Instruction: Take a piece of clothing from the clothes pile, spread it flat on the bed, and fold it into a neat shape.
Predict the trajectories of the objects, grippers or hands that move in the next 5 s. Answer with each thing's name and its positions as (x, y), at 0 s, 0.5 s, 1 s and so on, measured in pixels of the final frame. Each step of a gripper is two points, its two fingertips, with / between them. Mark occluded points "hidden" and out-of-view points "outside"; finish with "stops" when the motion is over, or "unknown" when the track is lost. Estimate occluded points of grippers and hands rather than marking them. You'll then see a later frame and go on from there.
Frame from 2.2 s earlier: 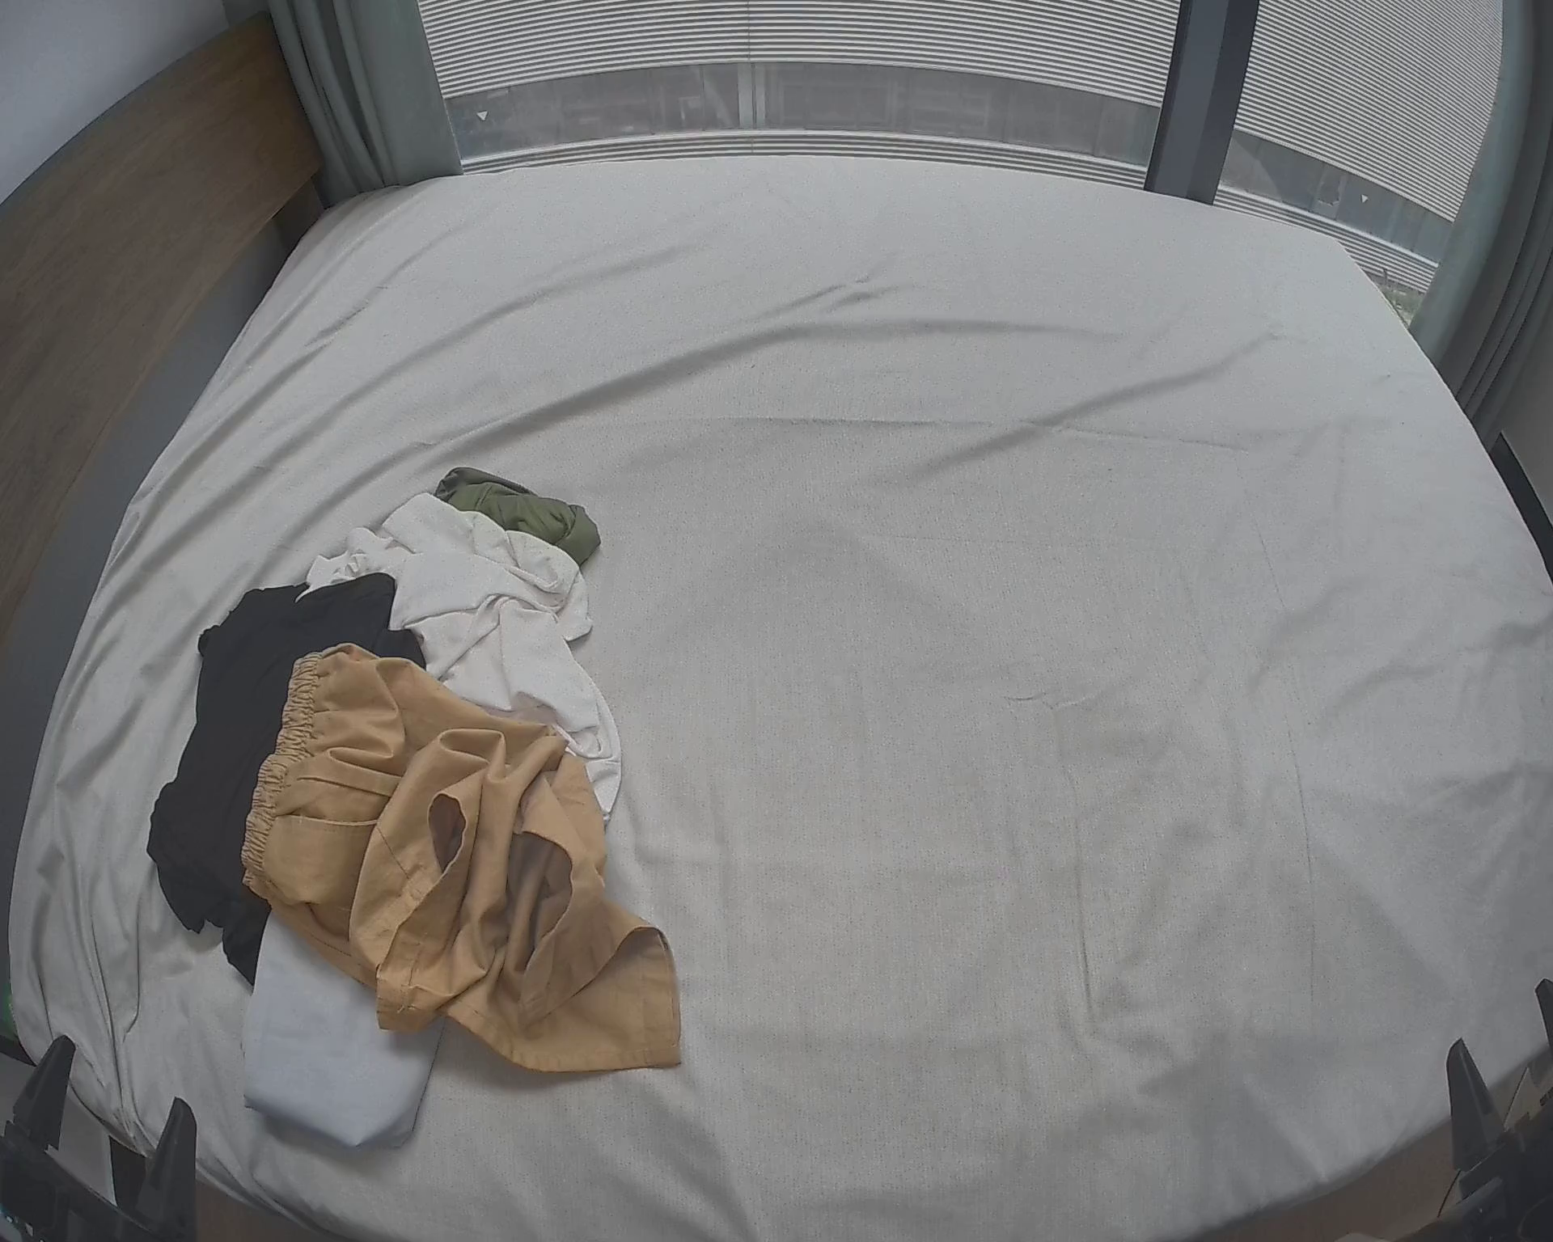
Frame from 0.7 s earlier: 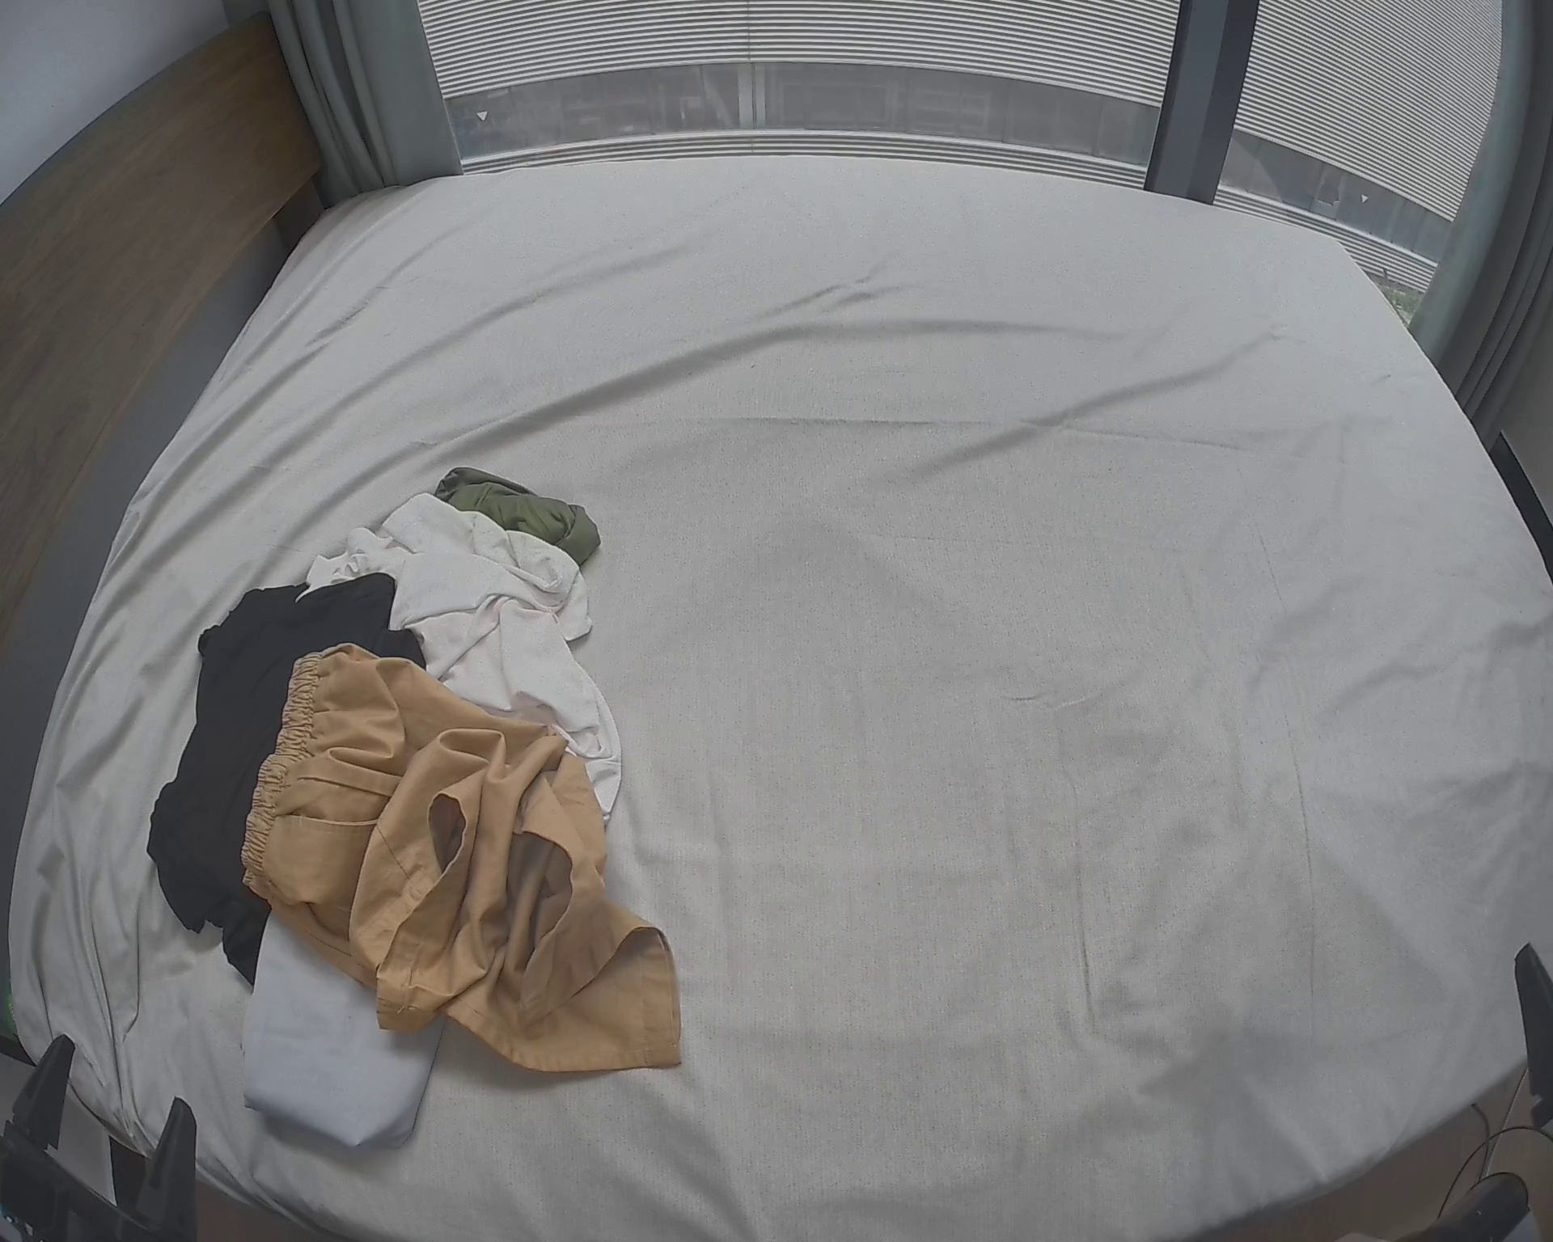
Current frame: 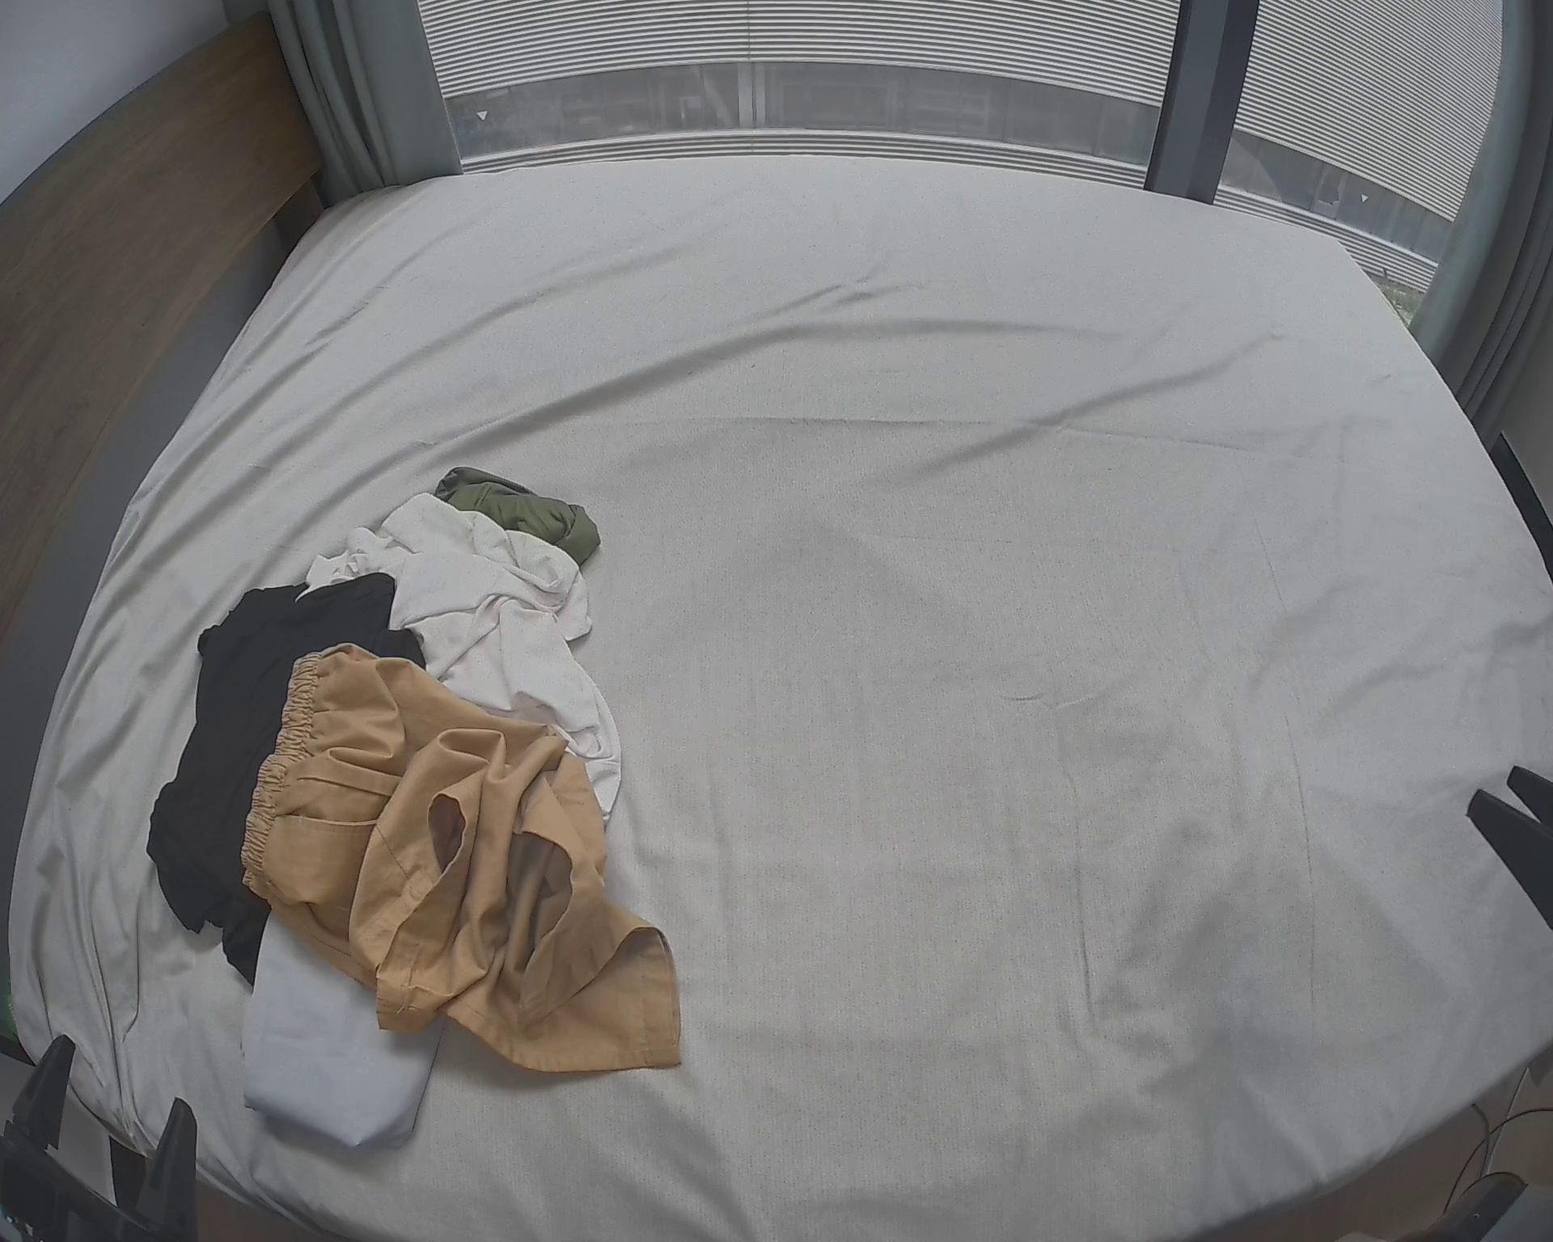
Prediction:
robot's right gripper: (1477, 778)/(1512, 757) (1339, 737)/(1385, 732) (1155, 778)/(1228, 761) (975, 868)/(1072, 836) (844, 917)/(954, 884) (721, 946)/(835, 914) (634, 1003)/(748, 975) (593, 1026)/(704, 1012) (558, 1040)/(670, 1027) (568, 1033)/(646, 1024) (619, 1030)/(625, 1029)

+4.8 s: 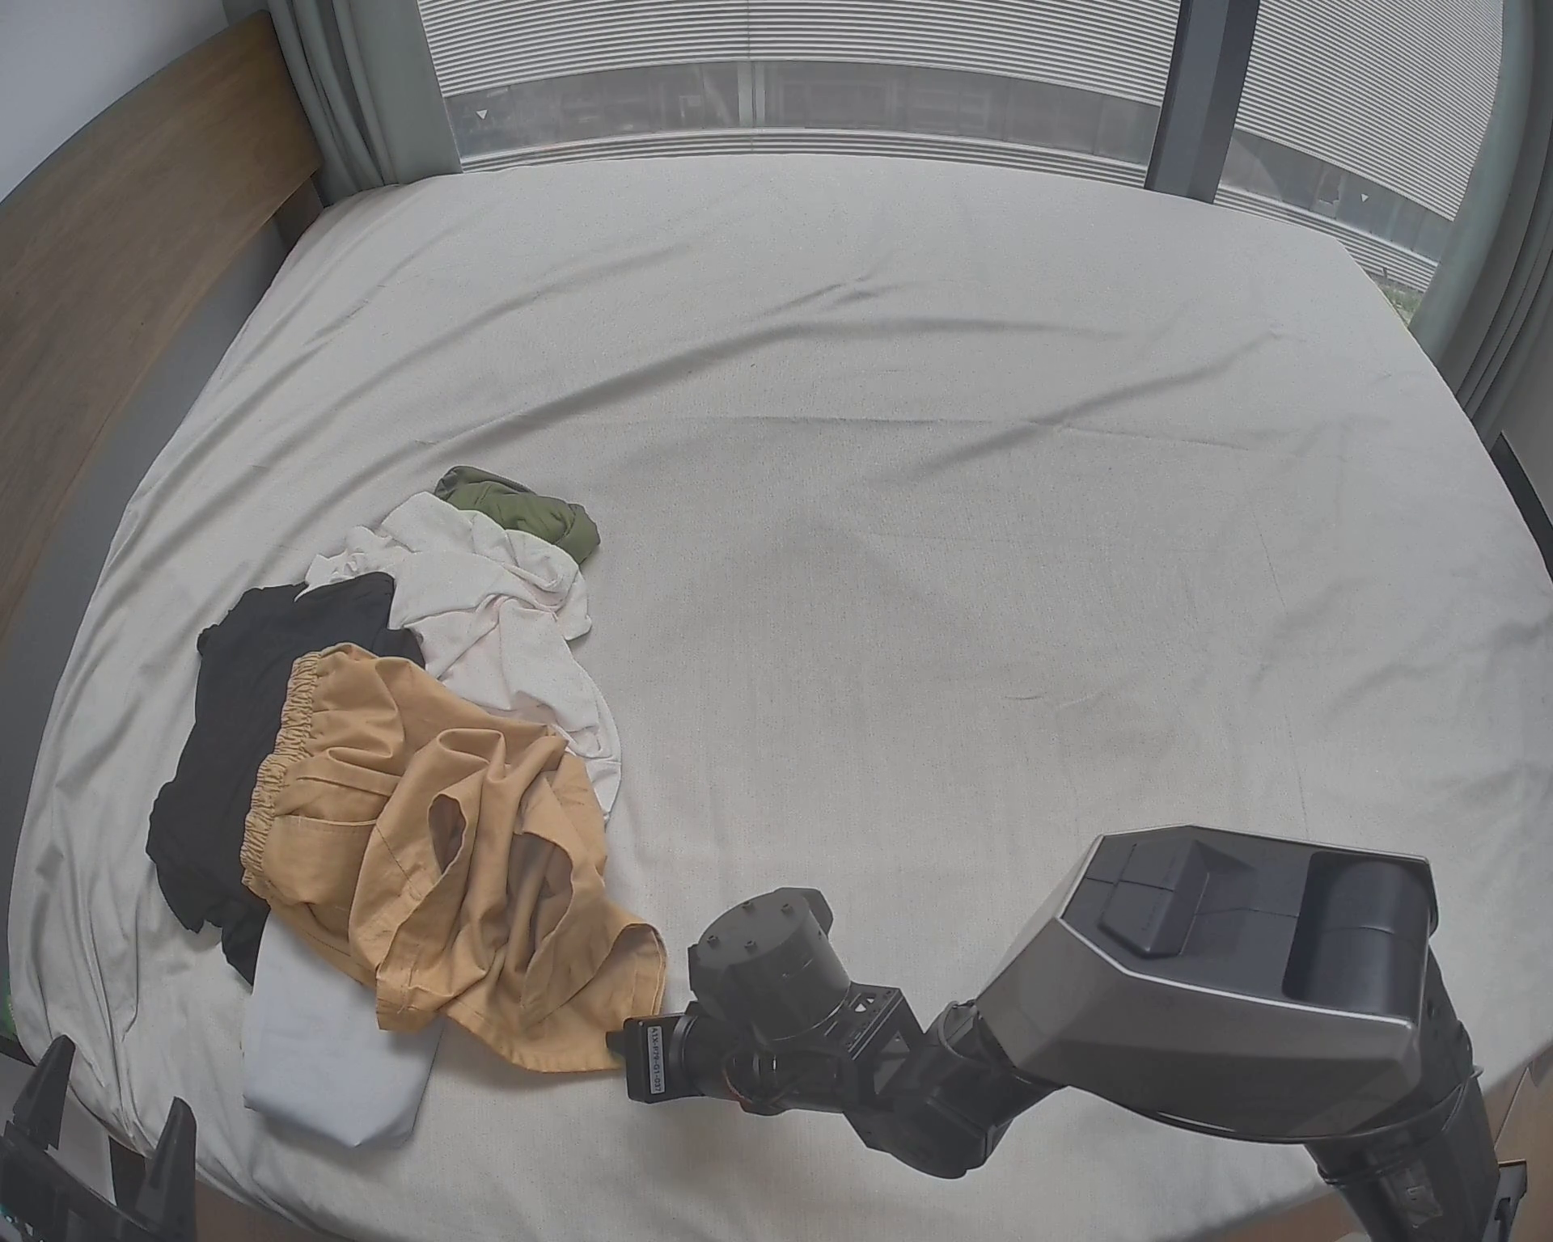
tan drawstring shorts: (451, 861) (456, 866) (471, 871) (487, 875) (512, 877) (545, 883) (595, 899) (658, 916) (727, 936) (768, 946) (808, 962)
robot's right gripper: (609, 1029)/(615, 1029) (641, 1039)/(647, 1039) (692, 1017)/(698, 1016) (743, 1007)/(749, 1006) (808, 989)/(814, 987) (860, 982)/(866, 980) (927, 977)/(933, 976) (1015, 966)/(1020, 965) (1078, 990)/(1083, 988) (1121, 964)/(1126, 963) (1150, 1003)/(1155, 1002)

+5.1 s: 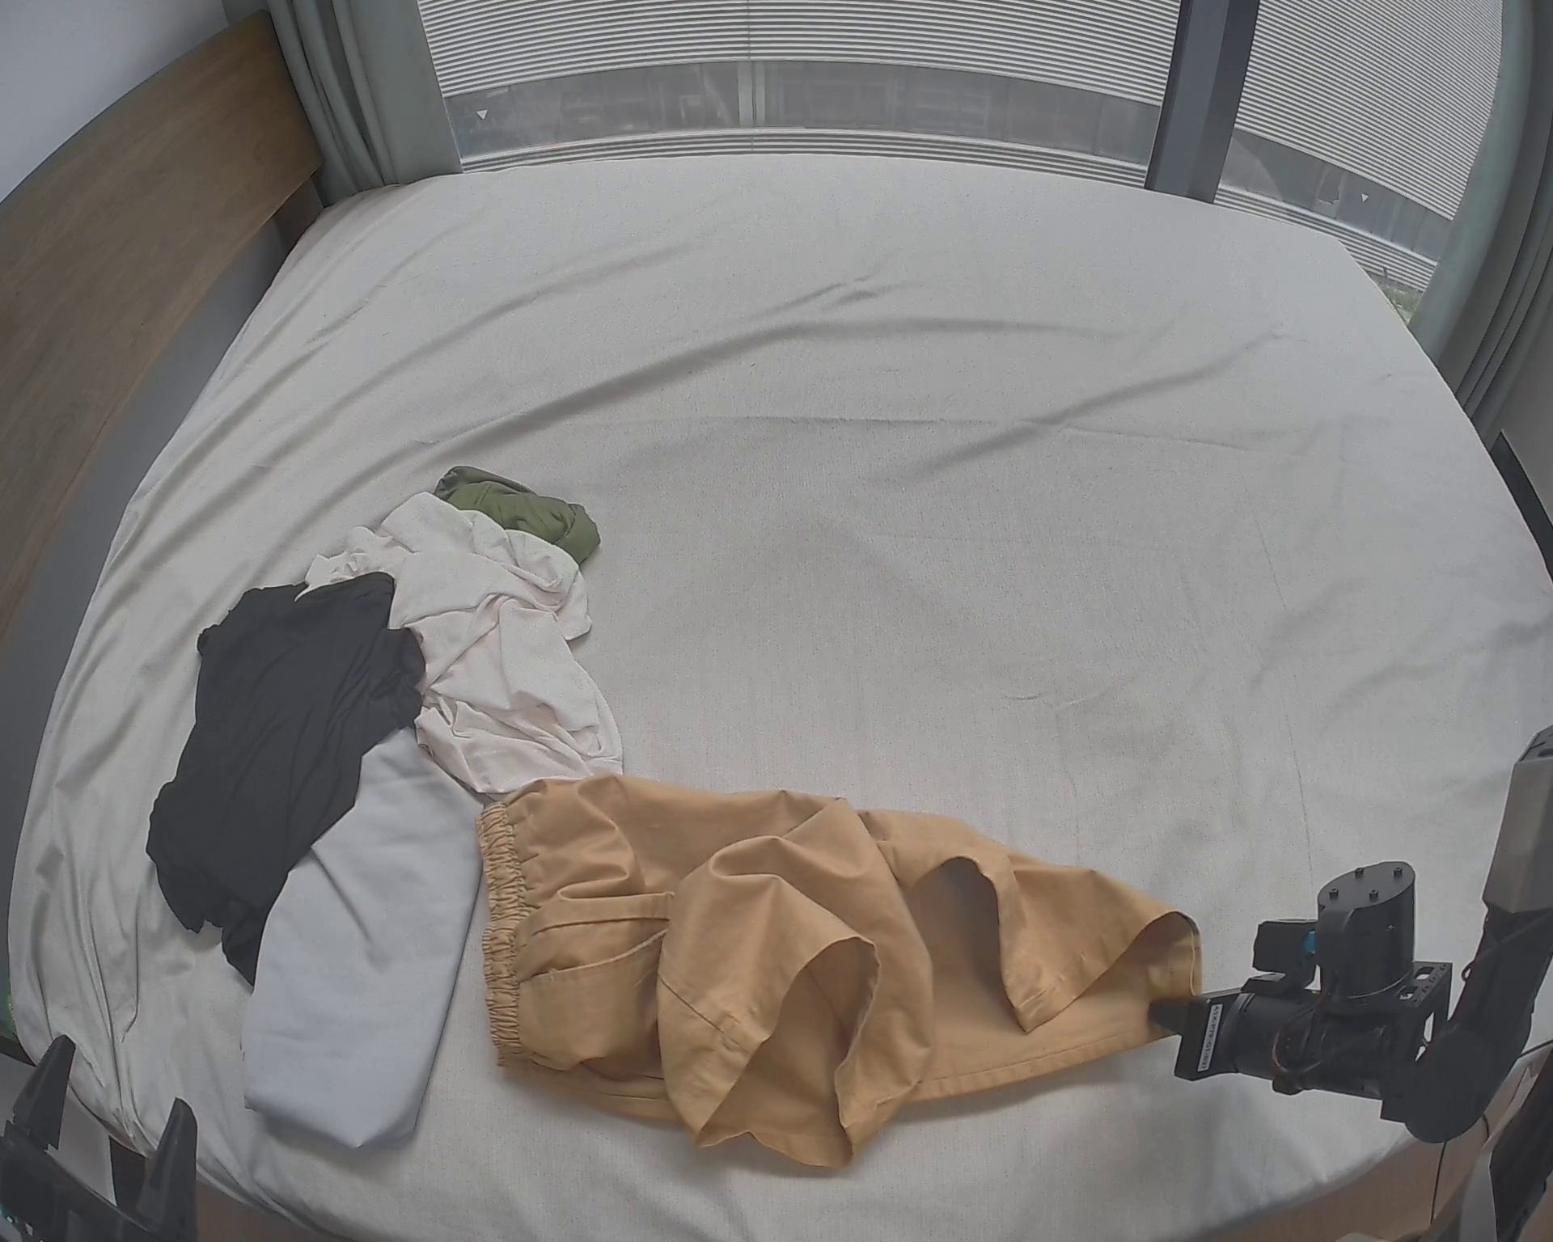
tan drawstring shorts: (815, 965) (845, 975) (869, 982) stops
robot's right gripper: (1160, 1004)/(1165, 1003) (1191, 1019)/(1196, 1018) (1206, 1019)/(1220, 1016) (1193, 960)/(1283, 948) (1165, 881)/(1247, 838) (1016, 893)/(1112, 819) (903, 941)/(1000, 862) (838, 1069)/(940, 990) (803, 1081)/(905, 1011) (770, 1069)/(872, 1007) (821, 1018)/(825, 1015)

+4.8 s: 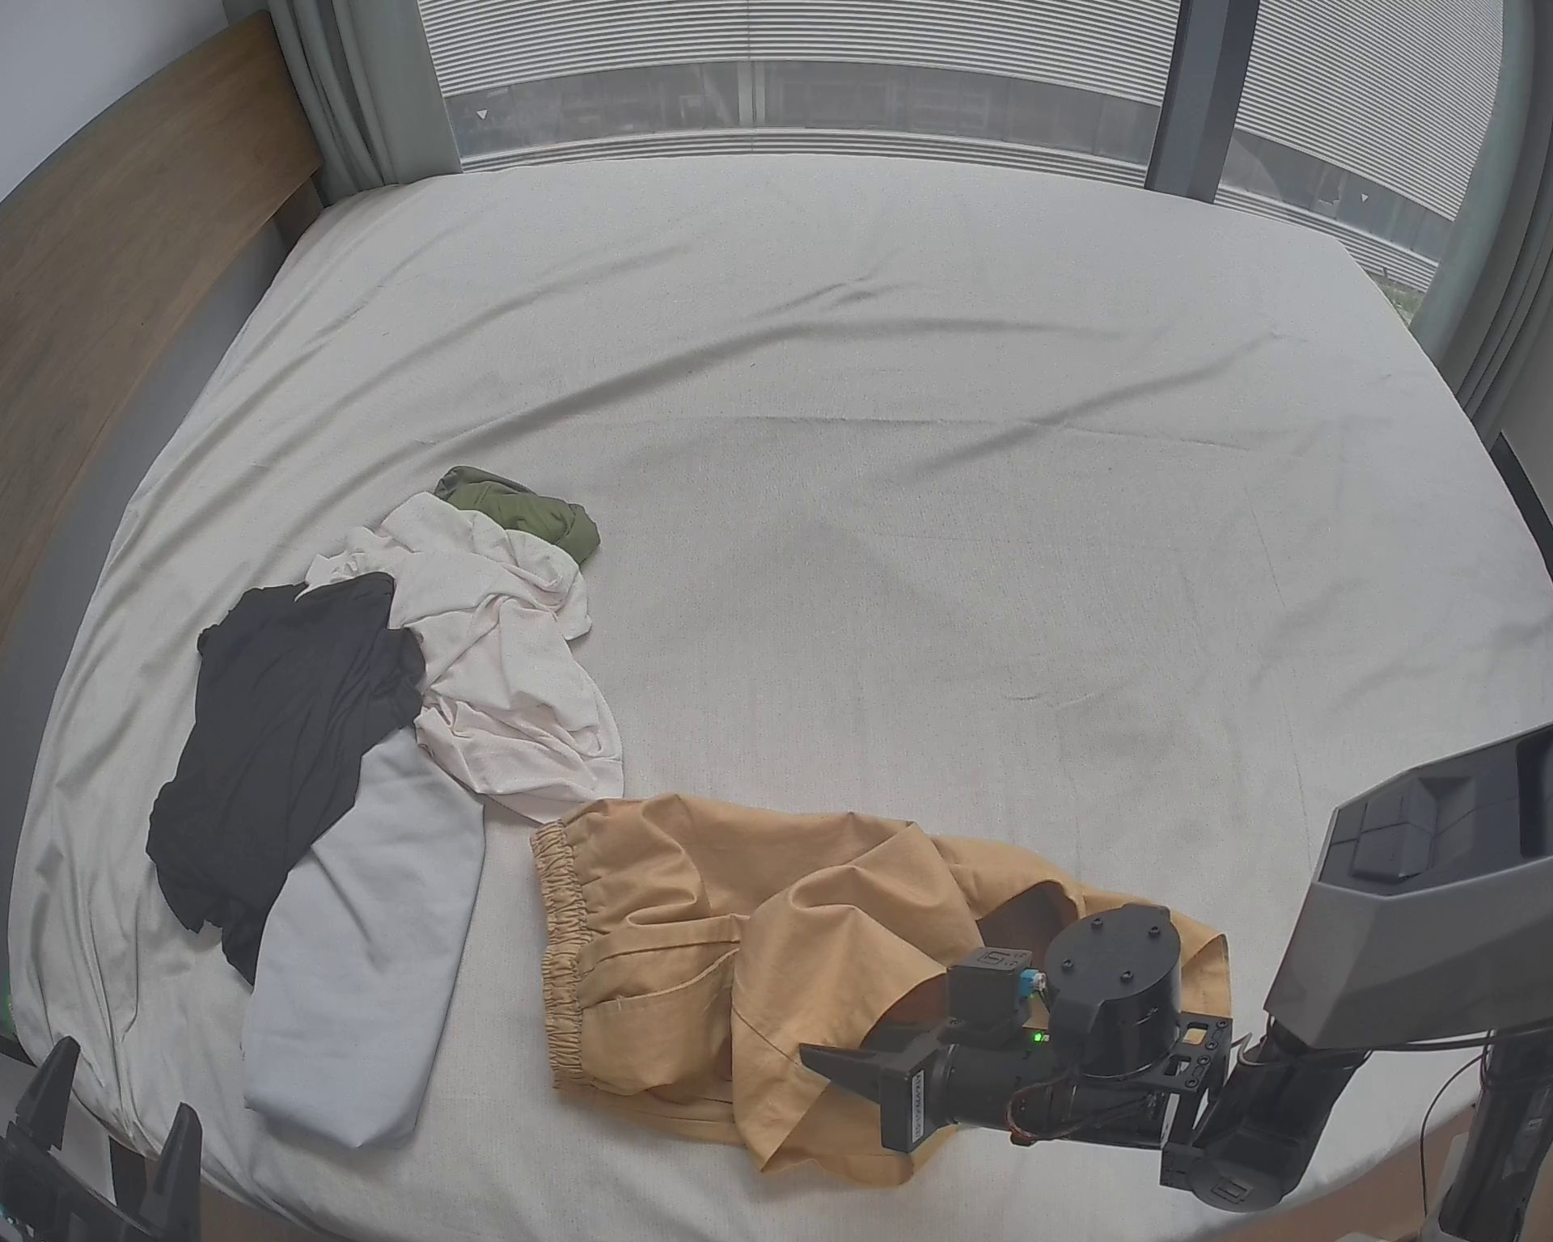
robot's right gripper: (808, 1039)/(829, 1026) (880, 959)/(884, 957) (947, 870)/(951, 869) (953, 853)/(956, 853) (954, 861)/(963, 860) (886, 909)/(969, 892) (856, 952)/(942, 925) (810, 962)/(897, 930) (775, 972)/(866, 938) (821, 960)/(826, 959) (845, 939)/(849, 938)

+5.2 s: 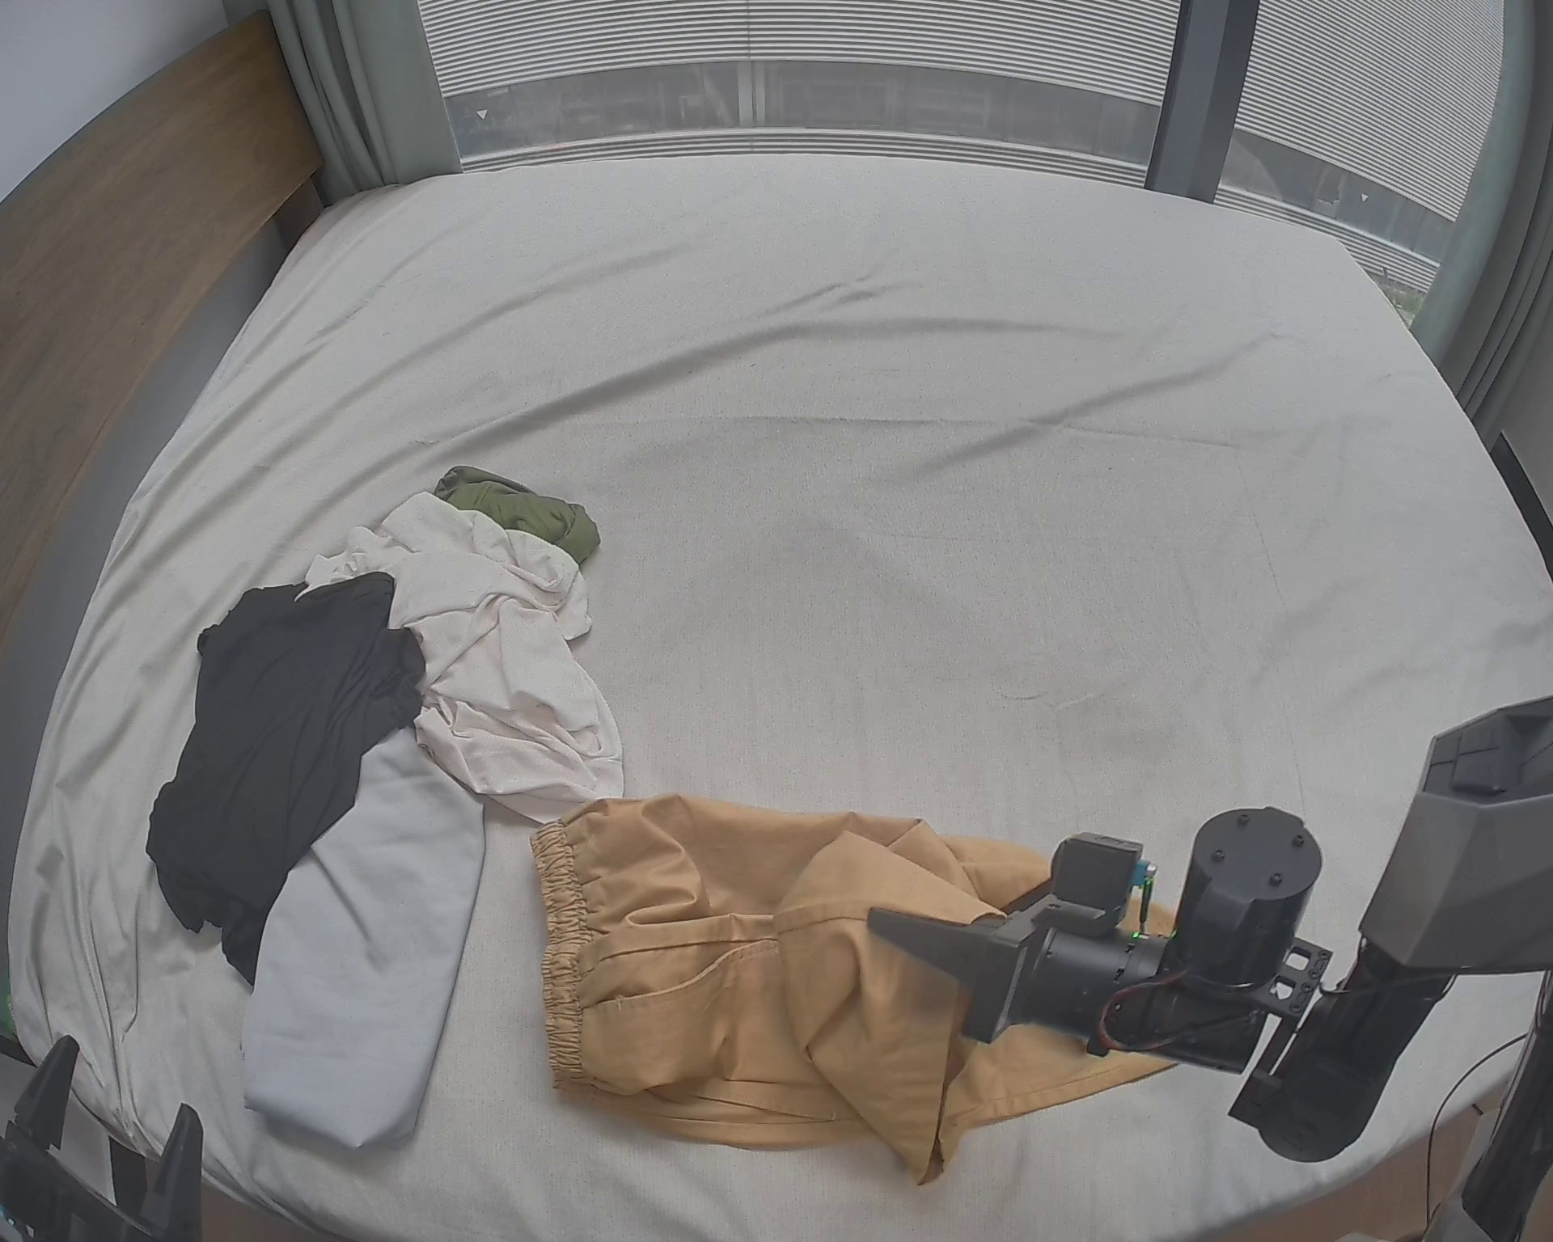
tan drawstring shorts: (869, 975) (874, 970) (877, 964) (880, 958) (884, 953) (888, 949) stops
robot's left gripper: (73, 1038)/(184, 1107) outside/(45, 1003) (63, 688)/(97, 741) (309, 667)/(388, 699) (402, 802)/(494, 825) (450, 925)/(532, 955) (469, 985)/(551, 1007) (509, 990)/(585, 1011) (533, 1011)/(607, 1034) (552, 1003)/(622, 1009) (568, 973)/(634, 970)
robot's right gripper: (882, 903)/(886, 901) (960, 800)/(963, 799) (1015, 744)/(1018, 743) (1046, 725)/(1048, 725) (1078, 707)/(1080, 708) (1094, 694)/(1096, 695) stops

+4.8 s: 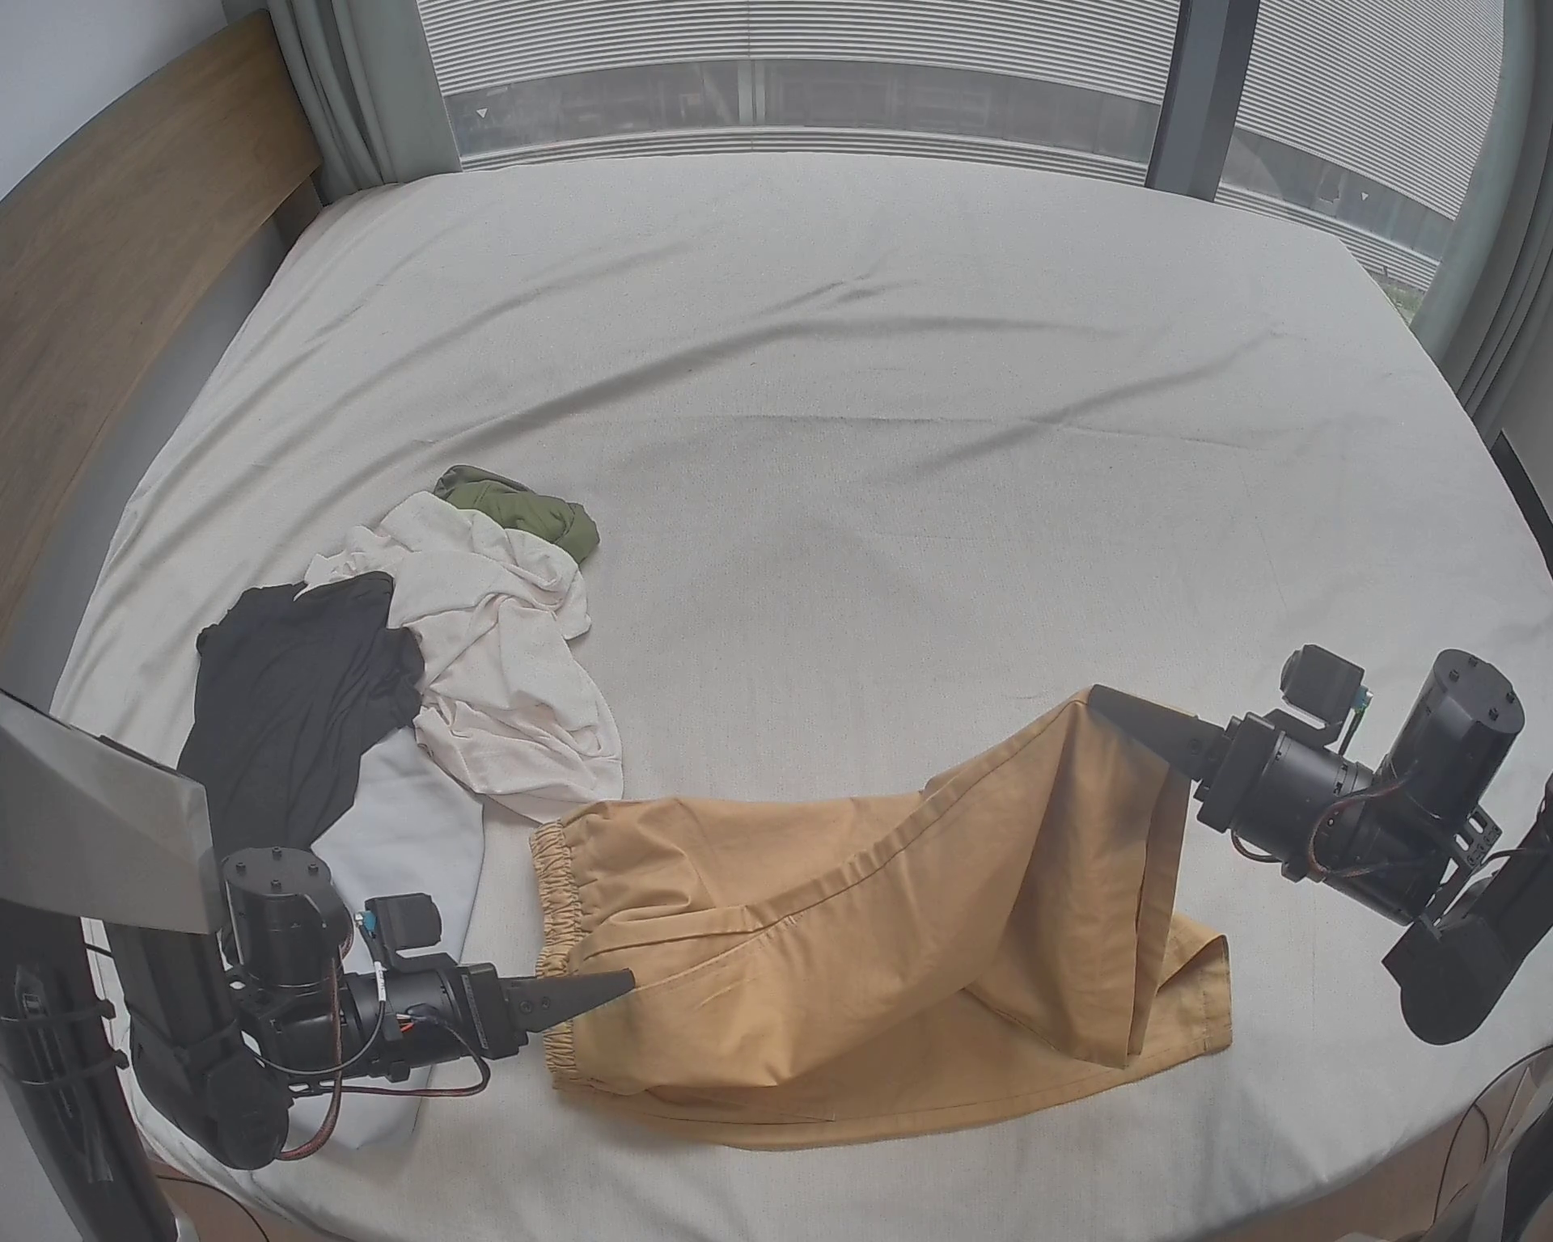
tan drawstring shorts: (890, 946) (897, 940) (900, 939) (900, 939) (900, 930) (900, 919) (900, 907) (898, 881) (898, 858) (898, 842) (903, 822)
robot's left gripper: (559, 979)/(627, 979) (594, 965)/(657, 961) (638, 996)/(707, 997) (655, 992)/(724, 994) (679, 980)/(683, 980) (653, 903)/(657, 903) (591, 785)/(595, 784) (560, 729)/(563, 728) (532, 705)/(534, 704) (526, 687)/(528, 686) (522, 675)/(525, 674)
robot's right gripper: (1098, 688)/(1100, 688) (1111, 671)/(1113, 672) (1116, 666)/(1117, 666) (1115, 666)/(1117, 666) (1116, 664)/(1118, 664) (1127, 650)/(1128, 651) (1171, 609)/(1172, 610) (1197, 578)/(1198, 579) (1226, 556)/(1227, 557) (1245, 542)/(1246, 543) (1278, 517)/(1279, 518)

